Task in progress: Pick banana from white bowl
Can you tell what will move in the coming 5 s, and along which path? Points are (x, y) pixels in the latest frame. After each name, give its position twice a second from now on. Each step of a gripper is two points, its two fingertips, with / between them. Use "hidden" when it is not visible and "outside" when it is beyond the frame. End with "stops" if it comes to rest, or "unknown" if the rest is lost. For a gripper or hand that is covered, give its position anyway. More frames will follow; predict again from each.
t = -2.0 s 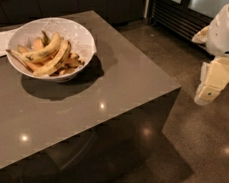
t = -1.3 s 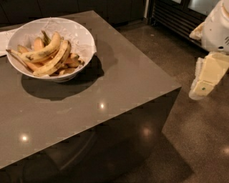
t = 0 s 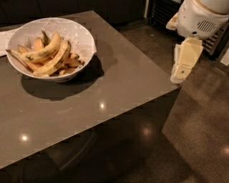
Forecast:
robot gripper: (176, 81)/(167, 27) (159, 67)/(150, 14) (146, 61)/(135, 8) (135, 58)/(121, 5) (125, 55)/(107, 2) (110, 52)/(93, 0) (107, 50)/(90, 0) (96, 50)/(74, 3) (89, 53)/(63, 11) (81, 56)/(52, 20) (78, 58)/(49, 26)

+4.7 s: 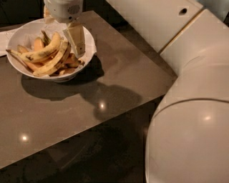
brown-spotted banana: (56, 61) (56, 61) (56, 61) (56, 61) (56, 61) (56, 61) (56, 61) (56, 61) (56, 59) (57, 57) (57, 55)
robot gripper: (79, 57)/(48, 23) (77, 58)/(50, 27) (75, 59)/(51, 32) (74, 61)/(52, 38) (73, 64)/(53, 43) (72, 66)/(55, 48) (70, 67)/(55, 51) (68, 67)/(55, 54) (68, 66)/(56, 53) (68, 63)/(59, 52) (68, 61)/(62, 50)

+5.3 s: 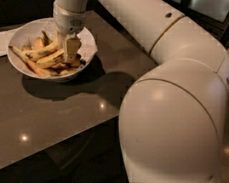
brown-spotted banana: (59, 55) (58, 52) (50, 45) (42, 38) (38, 37) (25, 30) (31, 26) (48, 25) (46, 25) (65, 23) (85, 21)
robot gripper: (69, 62)/(62, 51) (67, 58)/(60, 48) (58, 51)/(52, 41) (49, 44)/(43, 34) (45, 43)/(39, 34) (32, 38)/(26, 28) (36, 35)/(32, 25) (49, 36)/(46, 25) (45, 35)/(43, 25) (61, 35)/(59, 24) (77, 35)/(76, 23)

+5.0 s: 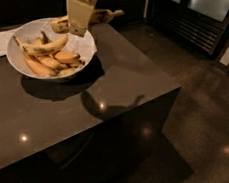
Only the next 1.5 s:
brown-spotted banana: (85, 21) (95, 23) (111, 24) (132, 34)
robot gripper: (77, 35)/(76, 23) (84, 39)/(83, 25) (100, 39)/(99, 26) (122, 48)/(120, 34)

